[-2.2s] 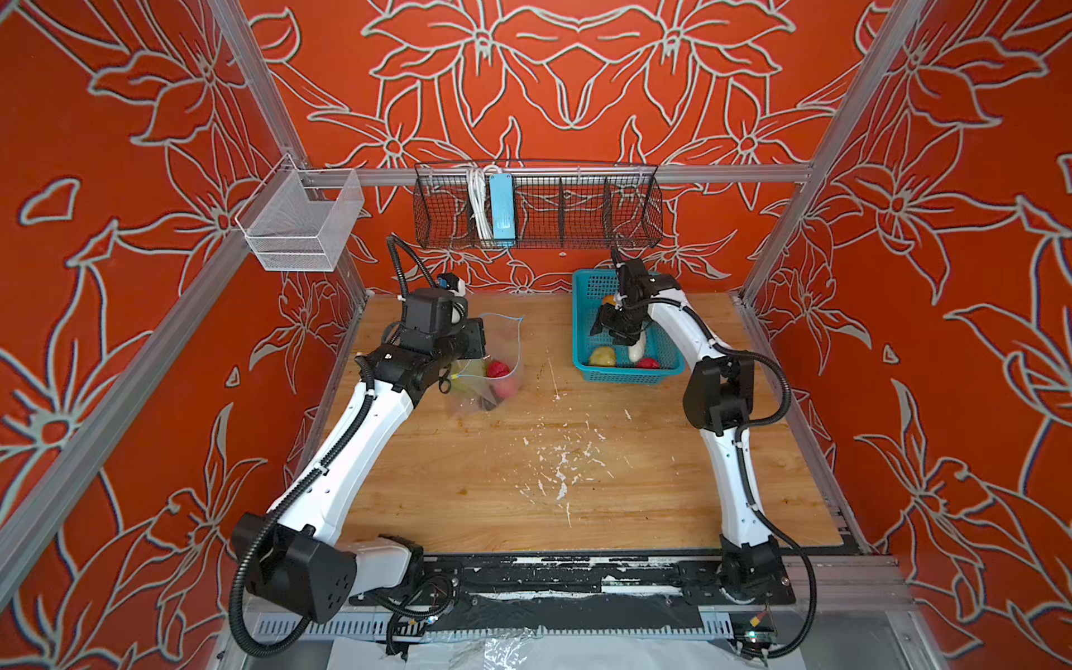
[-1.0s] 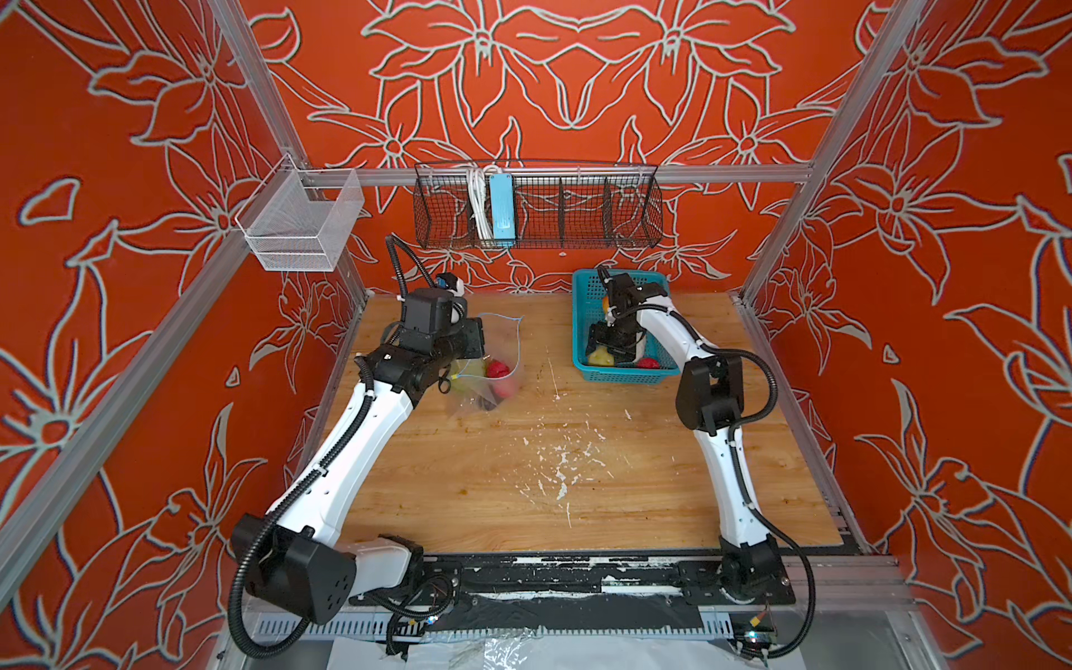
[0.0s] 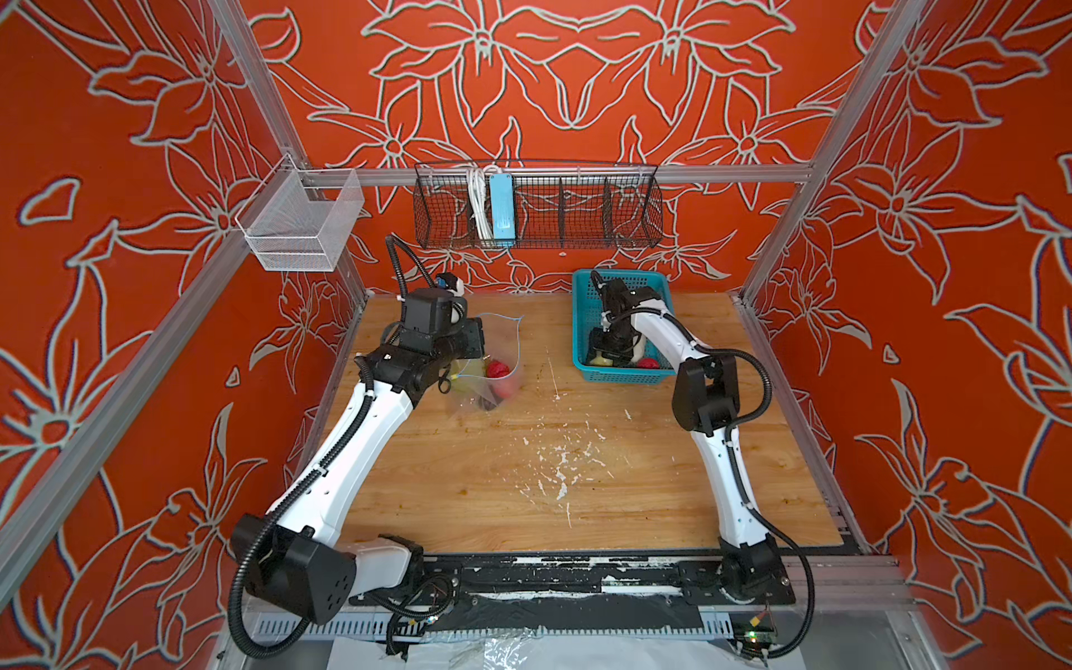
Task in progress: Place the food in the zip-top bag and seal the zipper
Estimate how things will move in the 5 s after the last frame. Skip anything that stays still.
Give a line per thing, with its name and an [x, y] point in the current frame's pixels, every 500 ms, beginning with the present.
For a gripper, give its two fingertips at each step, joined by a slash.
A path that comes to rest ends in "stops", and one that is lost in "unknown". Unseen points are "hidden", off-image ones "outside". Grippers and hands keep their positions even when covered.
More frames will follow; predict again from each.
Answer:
yellow toy potato: [601, 357] [603, 353] [606, 349] [607, 342] [603, 334] [596, 325] [588, 315] [572, 315] [555, 317] [535, 325] [513, 337]
right gripper: [590, 357]/[613, 362] [592, 351]/[615, 357] [594, 345]/[618, 351] [596, 335]/[619, 344] [592, 326]/[615, 336] [584, 316]/[607, 326] [576, 305]/[600, 317] [560, 304]/[583, 317] [543, 306]/[564, 319] [523, 313]/[543, 326] [500, 324]/[520, 337]

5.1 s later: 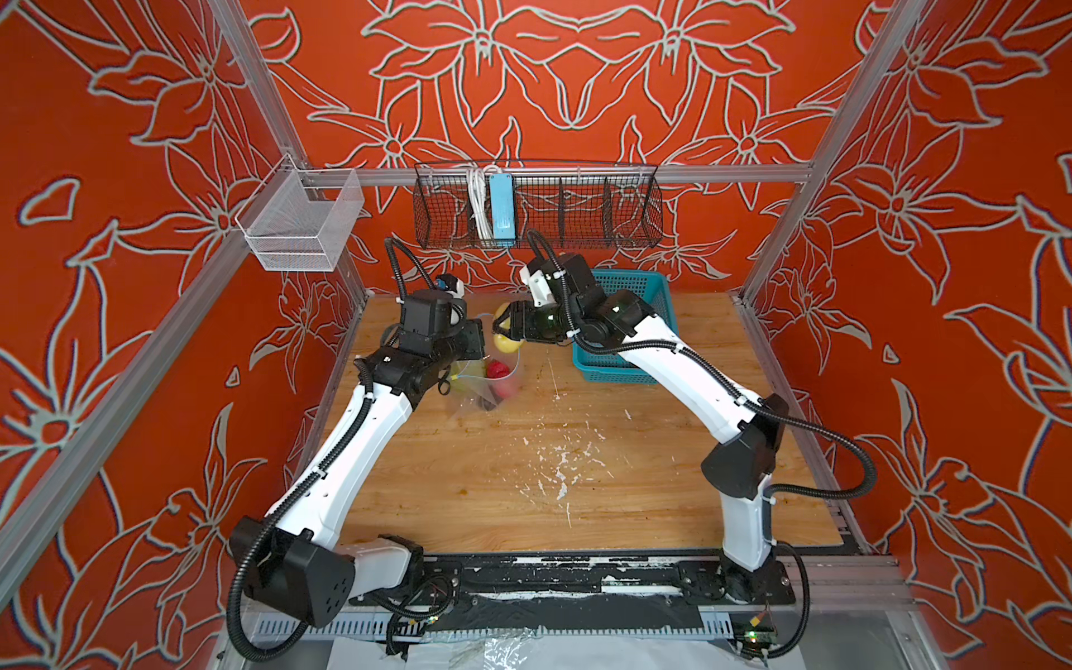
yellow toy potato: [507, 340] [496, 353] [494, 358] [489, 361] [497, 363] [506, 375] stops
right gripper: [494, 327]/[514, 340] [486, 342]/[504, 352] [484, 347]/[503, 355] [485, 340]/[501, 353] [488, 330]/[503, 347] [504, 327]/[516, 343] [533, 318]/[544, 333] [562, 318]/[571, 334] [586, 323]/[595, 338] [591, 343]/[612, 347] [600, 351]/[631, 352]

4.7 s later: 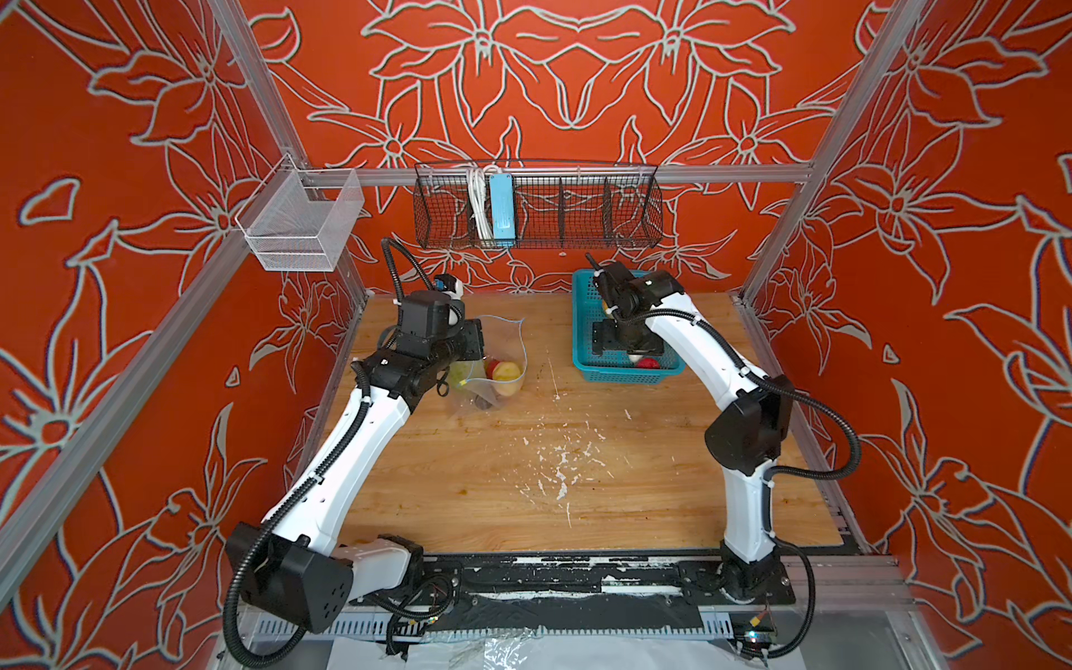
right gripper: [593, 350]/[620, 350] [604, 351]/[637, 353] [616, 350]/[652, 352] [619, 351]/[658, 354] [623, 357]/[662, 360] [627, 360]/[662, 361] [631, 363]/[660, 362] [630, 361]/[656, 362] [628, 357]/[652, 360] stops

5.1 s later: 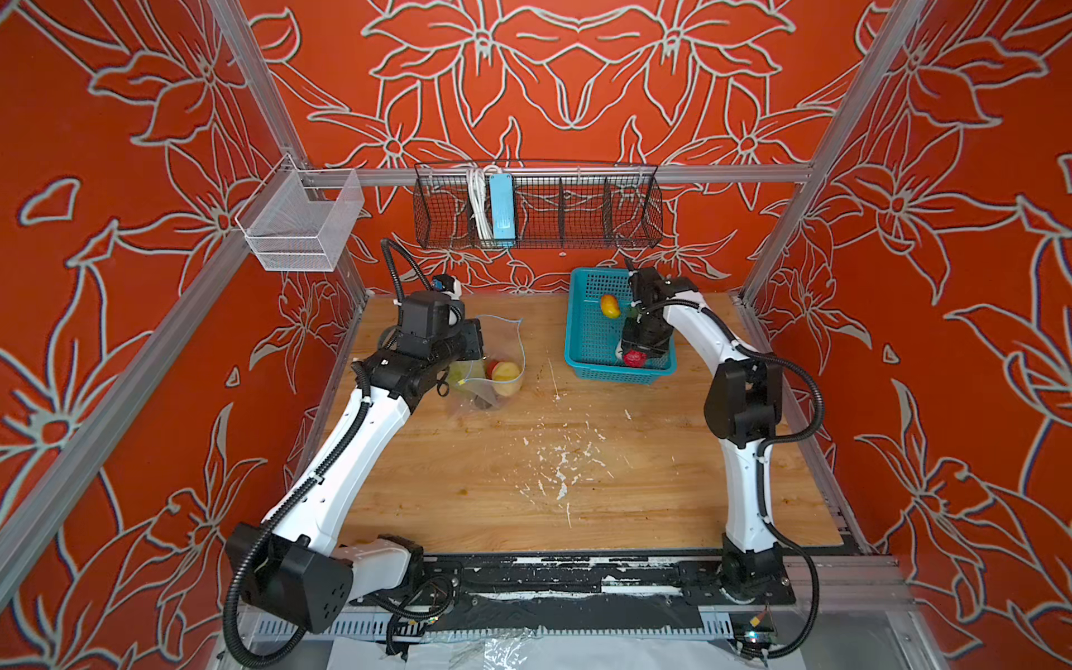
red toy fruit: [633, 357] [626, 348] [623, 342] [617, 325] [602, 317] [583, 315] [560, 318] [543, 321] [524, 330] [512, 337] [500, 344]
right gripper: [623, 350]/[645, 357] [618, 340]/[638, 350] [615, 332]/[635, 343] [610, 315]/[629, 329] [595, 308]/[612, 323] [575, 306]/[592, 321] [551, 311]/[569, 326] [533, 314]/[551, 329] [514, 323]/[530, 340] [503, 330]/[517, 348] [491, 337]/[504, 355]

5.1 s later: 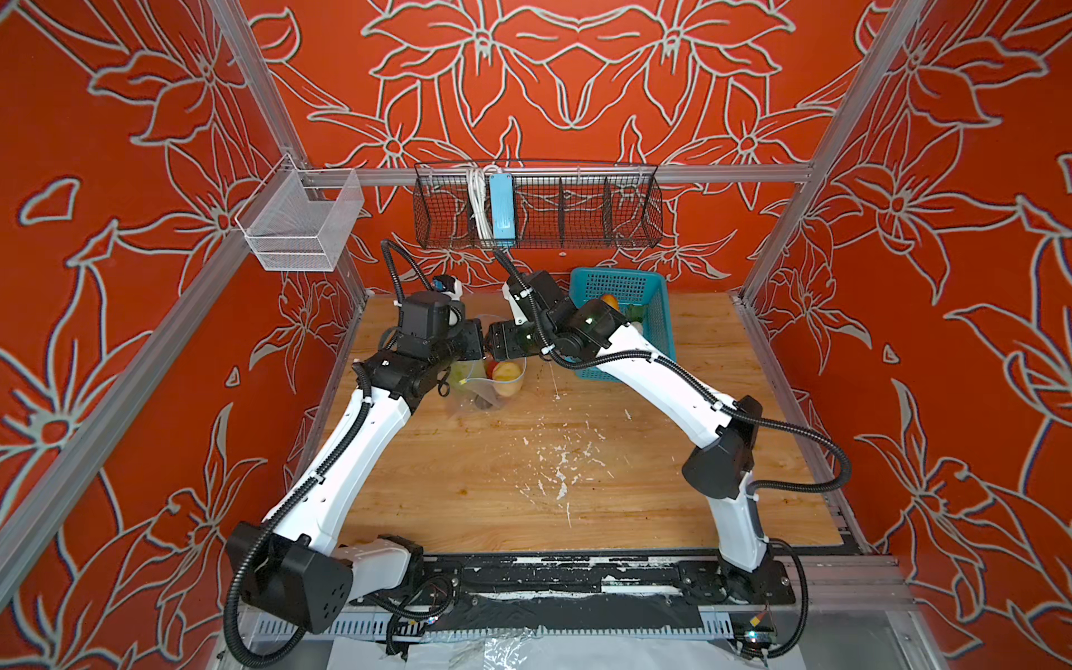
red toy fruit: [498, 345] [499, 349] [501, 353] [505, 357] [509, 363] stops
right gripper: [489, 338]/[501, 357] [491, 337]/[502, 359] [493, 338]/[503, 361] [495, 345]/[506, 367] [513, 346]/[527, 366] [532, 344]/[548, 363] [545, 335]/[560, 353] [566, 321]/[575, 338] [574, 322]/[581, 339] [578, 325]/[585, 340] [584, 319]/[594, 334]

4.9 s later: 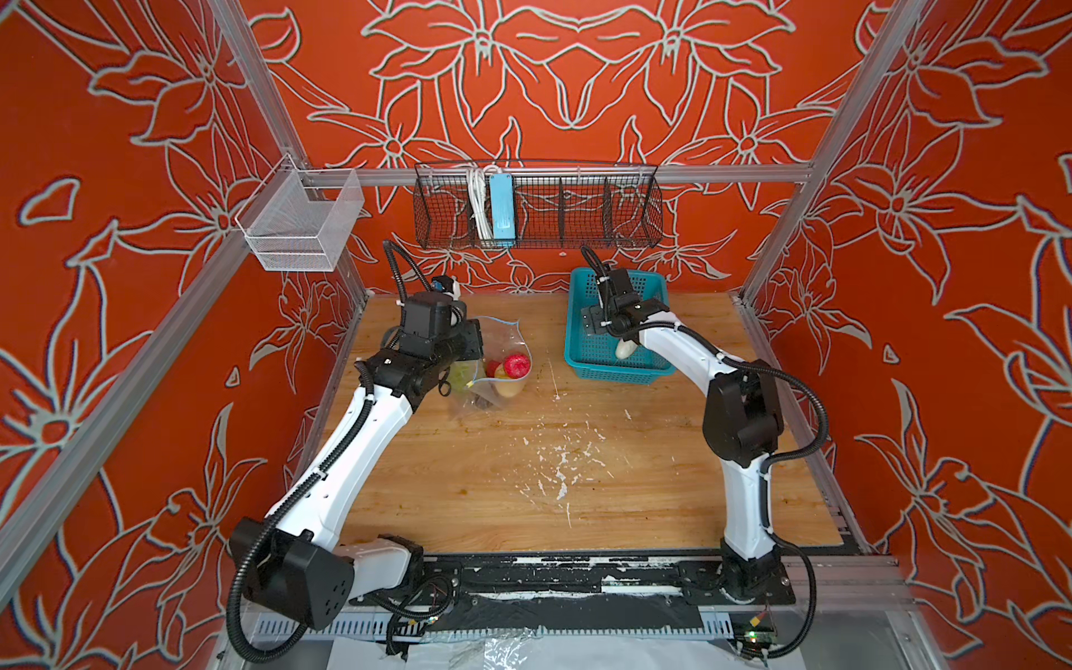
right gripper: [583, 320]/[593, 335] [588, 317]/[600, 328] [591, 314]/[605, 323] [594, 311]/[611, 319] [596, 308]/[615, 314] [597, 306]/[616, 311] [599, 305]/[618, 310] [601, 312]/[619, 317] [610, 328]/[628, 334] [618, 336]/[636, 341] [615, 325]/[633, 330]

